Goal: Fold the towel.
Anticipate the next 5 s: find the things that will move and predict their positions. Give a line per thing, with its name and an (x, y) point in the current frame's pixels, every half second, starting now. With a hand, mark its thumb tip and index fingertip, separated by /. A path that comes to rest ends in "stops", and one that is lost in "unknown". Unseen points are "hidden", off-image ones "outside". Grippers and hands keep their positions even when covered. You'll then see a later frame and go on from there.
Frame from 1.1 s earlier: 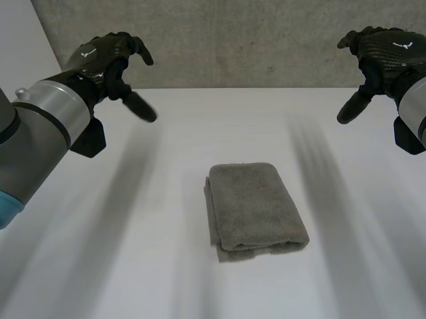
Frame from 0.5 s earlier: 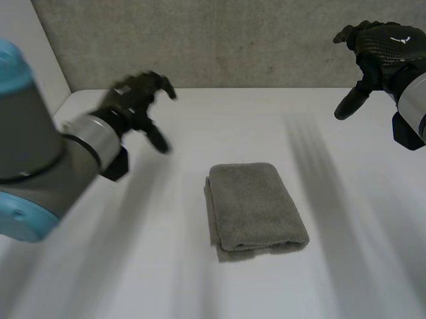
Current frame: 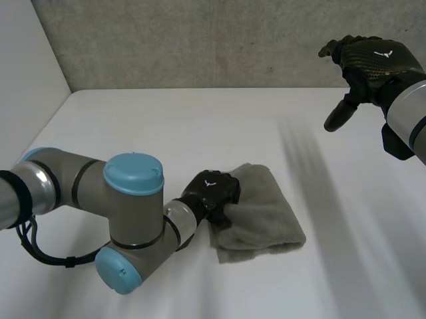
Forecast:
gray towel: (255, 214) (87, 88) (238, 181) (221, 196) (204, 207) (212, 171) (284, 59) (213, 92) (171, 181) (164, 202) (164, 202)
left robot hand: (227, 225)/(236, 201) (38, 52)/(29, 32) (236, 173)/(254, 147) (210, 141)/(219, 115) (186, 111)/(185, 85) (157, 86)/(152, 62) (104, 63)/(110, 56) (103, 60)/(106, 53) (107, 59)/(109, 52) stops
right robot hand: (328, 128)/(320, 54) (330, 131)/(319, 58) (330, 134)/(317, 62) (287, 170)/(269, 112) (244, 197)/(225, 156) (216, 189)/(202, 171) outside (261, 73)/(244, 57) (263, 165)/(227, 120) (241, 220)/(200, 171) (214, 261)/(171, 215)

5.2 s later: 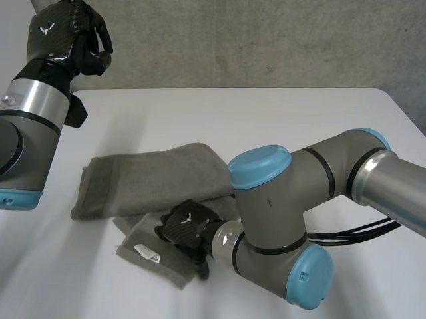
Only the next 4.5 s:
gray towel: (164, 202) (163, 200) (178, 130) (248, 207) (255, 221) (253, 101) (247, 148) (221, 195) (194, 223) (188, 222)
left robot hand: (108, 58)/(111, 52) (108, 58)/(111, 52) (106, 58)/(109, 51) (98, 54)/(100, 47) (98, 56)/(101, 49) (99, 56)/(101, 50) (99, 56)/(101, 50) (98, 56)/(101, 49) (99, 57)/(100, 46) (107, 65)/(100, 33)
right robot hand: (204, 277)/(159, 233) (198, 260)/(166, 233) (210, 84)/(191, 65) (286, 138)/(260, 84) (274, 202)/(247, 164) outside (293, 186)/(274, 169) (279, 184)/(262, 168) (267, 174)/(252, 152) (279, 133)/(263, 70)

